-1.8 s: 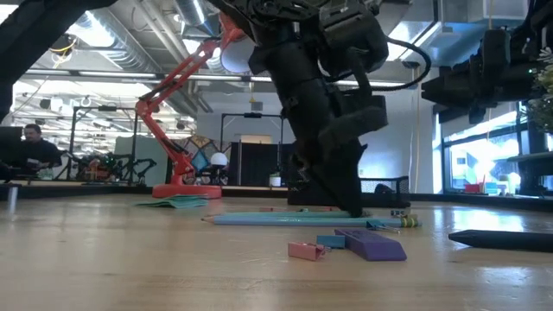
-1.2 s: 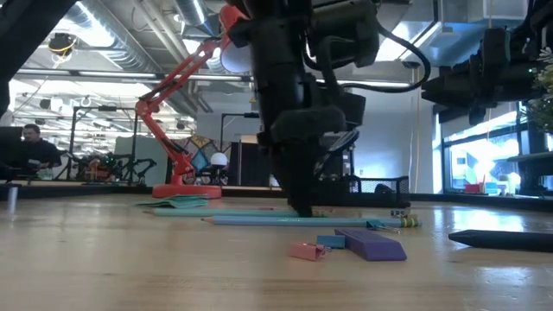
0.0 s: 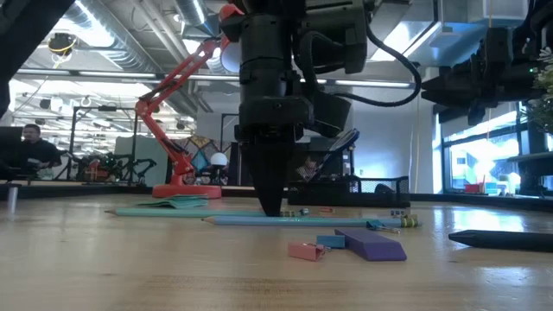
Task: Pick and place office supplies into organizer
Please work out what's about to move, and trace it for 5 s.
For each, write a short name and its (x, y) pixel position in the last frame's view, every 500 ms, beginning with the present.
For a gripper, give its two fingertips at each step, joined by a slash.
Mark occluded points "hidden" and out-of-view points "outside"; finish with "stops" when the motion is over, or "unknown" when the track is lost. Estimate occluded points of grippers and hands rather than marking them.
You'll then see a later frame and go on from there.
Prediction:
green pencil: (202, 213) (202, 213) (202, 213) (202, 213) (202, 213) (202, 213) (202, 213) (203, 213) (208, 196) (215, 168) (241, 125)
robot's left gripper: (255, 231)/(256, 233) (269, 218)/(269, 221) (284, 214)/(287, 216) (285, 221)/(288, 224) (282, 224)/(283, 226) (274, 230)/(275, 232) (274, 231)/(275, 234) (279, 231)/(280, 233) (283, 231)/(283, 232) (290, 192)/(290, 192) (303, 104)/(303, 104)

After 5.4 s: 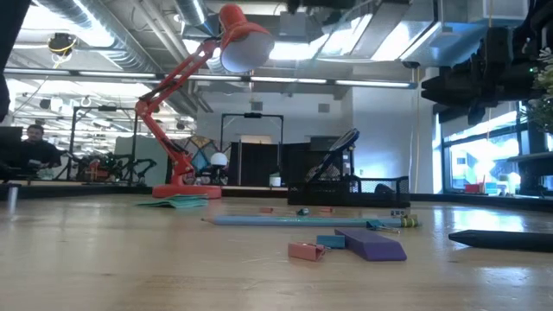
green pencil: (320, 43) (333, 77) (328, 122) (327, 139) (326, 156) stops
robot's left gripper: (353, 7)/(354, 6) (352, 40)/(352, 40) (351, 87)/(351, 87) (353, 118)/(353, 118) (348, 126)/(351, 124) (349, 83)/(351, 80) (364, 59)/(365, 55) (394, 101)/(398, 96) (363, 179)/(365, 176) (335, 188)/(337, 187) (325, 191)/(326, 190)

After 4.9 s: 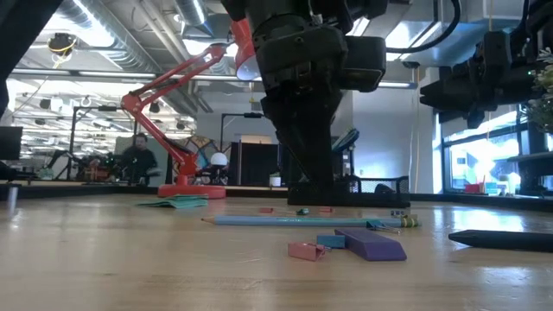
light blue pencil: (311, 221) (311, 221) (311, 221) (311, 221) (311, 221) (306, 221) (250, 219) (227, 218) (210, 217) (206, 217) (206, 217)
robot's left gripper: (325, 191)/(327, 190) (320, 192)/(323, 189) (311, 225)/(315, 226) (319, 223)/(320, 225) (314, 226)/(316, 228) (302, 229)/(302, 229) (244, 227)/(244, 228) (220, 232)/(220, 232) (200, 229)/(200, 229) (213, 218)/(210, 219) (216, 212)/(211, 214)

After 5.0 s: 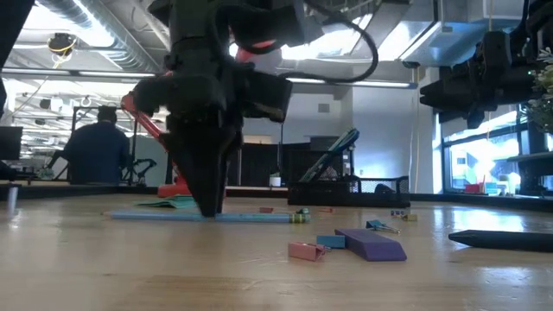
light blue pencil: (206, 217) (206, 217) (206, 217) (206, 217) (194, 216) (188, 216) (188, 216) (188, 216) (187, 216) (194, 205) (247, 151)
robot's left gripper: (216, 212)/(211, 214) (265, 180)/(263, 178) (307, 167)/(310, 165) (302, 186)/(305, 186) (292, 218)/(294, 220) (289, 223)/(290, 225) (272, 223)/(271, 227) (265, 225)/(264, 228) (273, 226)/(272, 228) (273, 223)/(273, 223) (298, 119)/(298, 118)

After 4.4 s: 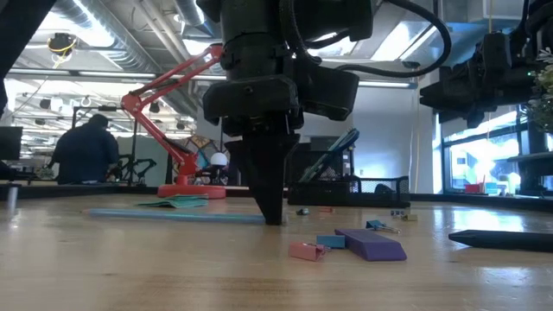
light blue pencil: (184, 216) (236, 162) (288, 108) (324, 81) (330, 110) (325, 148) (325, 157) stops
robot's left gripper: (273, 227)/(273, 227) (283, 148)/(283, 148) (347, 38)/(347, 37) (346, 31)/(346, 31) (351, 73)/(352, 72) (351, 121)/(351, 121) (349, 130)/(351, 129) (344, 117)/(348, 114) (327, 70)/(329, 65) (269, 123)/(268, 120) (246, 165)/(244, 163)
robot's right gripper: (420, 93)/(420, 100) (420, 93)/(420, 100) (420, 92)/(420, 100) (420, 93)/(420, 100) (420, 93)/(420, 100) (420, 93)/(420, 100) (420, 93)/(420, 100) (420, 93)/(420, 100) (420, 93)/(420, 100) (426, 48)/(424, 57) (392, 34)/(386, 44)

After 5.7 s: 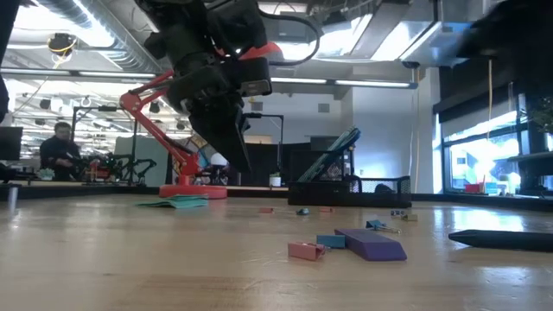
black pen: (517, 241) (517, 241) (517, 241) (517, 241) (520, 241) (527, 231) (488, 188) (426, 132) (364, 76) (323, 33) (334, 29)
robot's left gripper: (248, 173)/(247, 172) (247, 173)/(246, 172) (244, 174)/(243, 173) (243, 175)/(242, 174) (244, 175)/(242, 174) (244, 175)/(242, 174) (240, 152)/(238, 150) (244, 80)/(240, 80) (278, 45)/(275, 51) (282, 29)/(276, 42) (300, 4)/(293, 24)
robot's right gripper: outside outside outside outside outside outside outside (430, 61)/(430, 67) (355, 19)/(357, 25) (347, 26)/(349, 32) (334, 12)/(336, 18)

